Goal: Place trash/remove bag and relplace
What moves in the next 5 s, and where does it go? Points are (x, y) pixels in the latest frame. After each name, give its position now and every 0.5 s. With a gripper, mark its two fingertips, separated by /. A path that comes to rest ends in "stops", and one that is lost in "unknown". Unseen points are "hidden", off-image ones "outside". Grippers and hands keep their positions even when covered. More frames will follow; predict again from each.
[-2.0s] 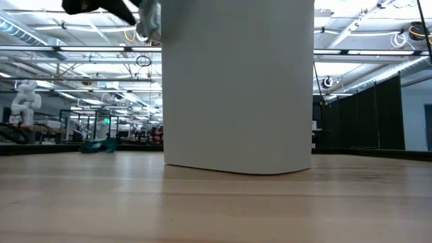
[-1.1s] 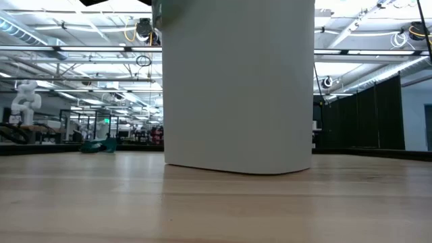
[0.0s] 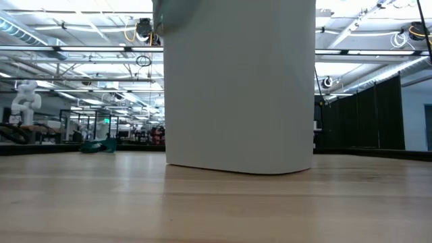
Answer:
white plastic trash bin: (239, 78) (240, 78) (240, 78) (235, 78) (231, 78) (224, 78) (223, 78) (223, 78) (221, 78) (218, 78) (224, 78)
translucent trash bag: (204, 14) (204, 14) (204, 13) (200, 9) (195, 7) (188, 5) (189, 3) (189, 3) (187, 2) (184, 2) (189, 3)
robot's right gripper: (223, 20)/(223, 21) (224, 19)/(224, 19) (235, 7)/(235, 8) (243, 26)/(243, 26) (230, 3)/(230, 4) (223, 26)/(223, 27) (223, 28)/(223, 28) (223, 27)/(222, 27) (223, 22)/(223, 22) stops

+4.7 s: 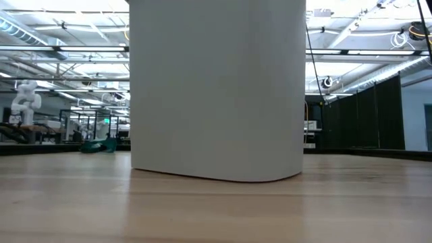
white plastic trash bin: (217, 78) (229, 78) (242, 78) (291, 78) (318, 78) (314, 78) (310, 78) (309, 78) (307, 78) (213, 76) (196, 76)
translucent trash bag: (184, 2) (192, 3) (203, 6) (243, 9) (262, 11) (254, 12) (249, 14) (248, 14) (248, 14) (179, 16) (170, 16)
robot's left gripper: outside outside (161, 7)/outside (168, 11)/(174, 5) outside outside outside outside outside outside outside
robot's right gripper: (223, 22)/(222, 22) (221, 22)/(221, 22) (222, 23)/(222, 24) (231, 17)/(231, 17) (248, 23)/(248, 23) (262, 28)/(261, 28) outside (271, 11)/(265, 20) (268, 28)/(267, 31) (228, 32)/(228, 32) (218, 35)/(218, 35)

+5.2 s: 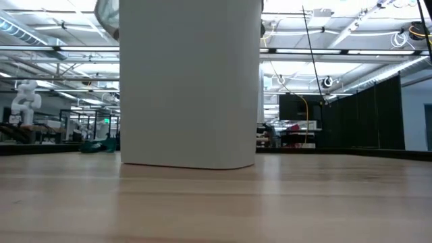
translucent trash bag: (158, 16) (172, 10) (175, 10) (173, 10) (172, 10) (172, 10) (172, 10) (171, 11) (171, 11) (181, 9) (189, 9)
robot's right gripper: (214, 28)/(215, 31) outside/(218, 3) outside/(242, 2) outside outside outside outside outside outside outside outside

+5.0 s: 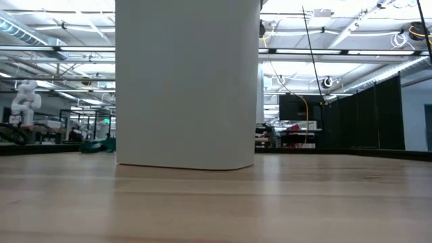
white plastic trash bin: (186, 78) (186, 78) (186, 78) (183, 78) (165, 78) (161, 78) (161, 78) (161, 78) (175, 78) stops
translucent trash bag: (189, 9) (189, 9) (189, 9) (190, 11) (184, 13) (182, 14) (181, 14) (180, 14) (188, 15) (192, 15) (192, 15)

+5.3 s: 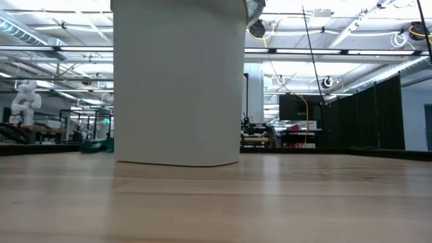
white plastic trash bin: (178, 78) (185, 78) (192, 77) (189, 78) (190, 78) (192, 78) (193, 78) (200, 79) (208, 79) (213, 79) (213, 79)
translucent trash bag: (192, 15) (191, 12) (189, 9) (201, 10) (203, 10) (204, 10) (205, 10) (209, 10) (214, 10) stops
robot's left gripper: outside outside outside outside outside outside outside (128, 1)/outside outside outside outside
robot's right gripper: outside outside outside outside (209, 2)/(209, 10) (208, 1)/(209, 10) (208, 0)/(208, 9) (208, 1)/(208, 10) (212, 2)/(212, 11) outside outside

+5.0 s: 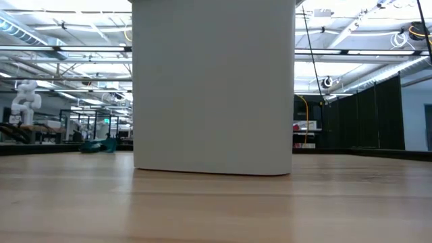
white plastic trash bin: (213, 79) (213, 79) (210, 79) (202, 78) (196, 78) (190, 78) (185, 78) (186, 78) (184, 78) stops
translucent trash bag: (216, 9) (215, 9) (210, 11) (200, 14) (193, 15) (186, 15) (181, 17) (178, 19) (175, 21) stops
robot's left gripper: outside outside outside (146, 15)/(152, 13) (122, 9)/(126, 7) outside outside (128, 13)/(136, 6) (115, 13)/(122, 8) (112, 11)/(118, 5) (112, 11)/(117, 6)
robot's right gripper: outside (265, 11)/(266, 16) (263, 40)/(263, 49) (257, 20)/(256, 32) (269, 30)/(269, 41) (260, 33)/(262, 40) (242, 49)/(242, 57) (243, 41)/(243, 50) (248, 38)/(248, 47) outside/(258, 8) outside/(240, 6)

